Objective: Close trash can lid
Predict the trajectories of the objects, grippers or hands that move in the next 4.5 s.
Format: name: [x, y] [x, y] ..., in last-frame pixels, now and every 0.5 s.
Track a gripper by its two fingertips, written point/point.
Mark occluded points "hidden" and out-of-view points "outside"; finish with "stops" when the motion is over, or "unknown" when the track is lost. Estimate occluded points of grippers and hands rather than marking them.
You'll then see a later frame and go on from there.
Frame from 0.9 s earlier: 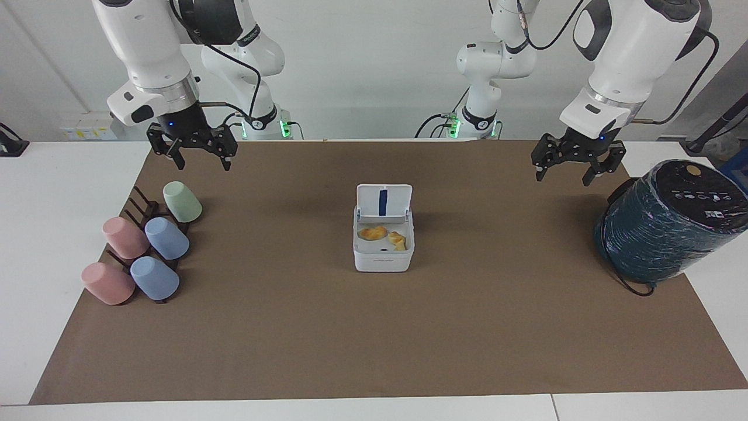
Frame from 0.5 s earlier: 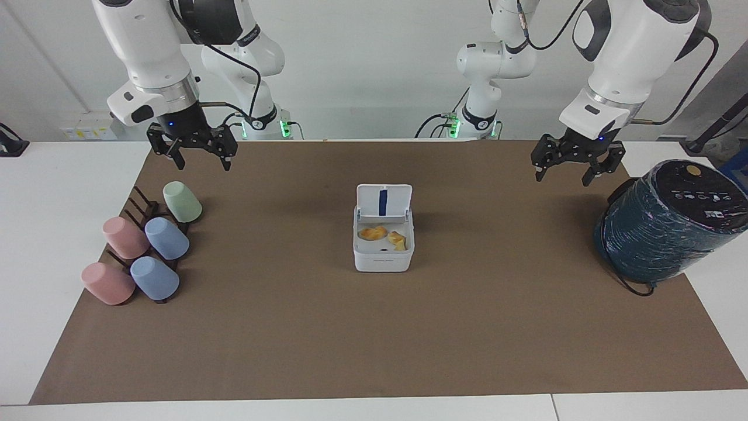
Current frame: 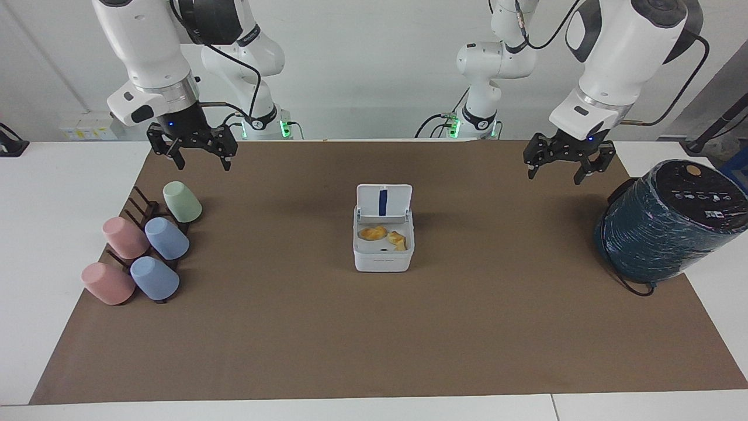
white trash can lid: [383, 200] [383, 200] [383, 200] [383, 200] [383, 210] [383, 223] stops
robot's left gripper: [532, 176]/[575, 180] [467, 163]/[493, 165] [402, 157]/[413, 158] [374, 177]/[385, 179] [380, 212]/[386, 212] [385, 234]/[388, 234] [380, 244]/[383, 244] [379, 245]/[383, 246] [410, 236]/[417, 236] [488, 222]/[498, 223]

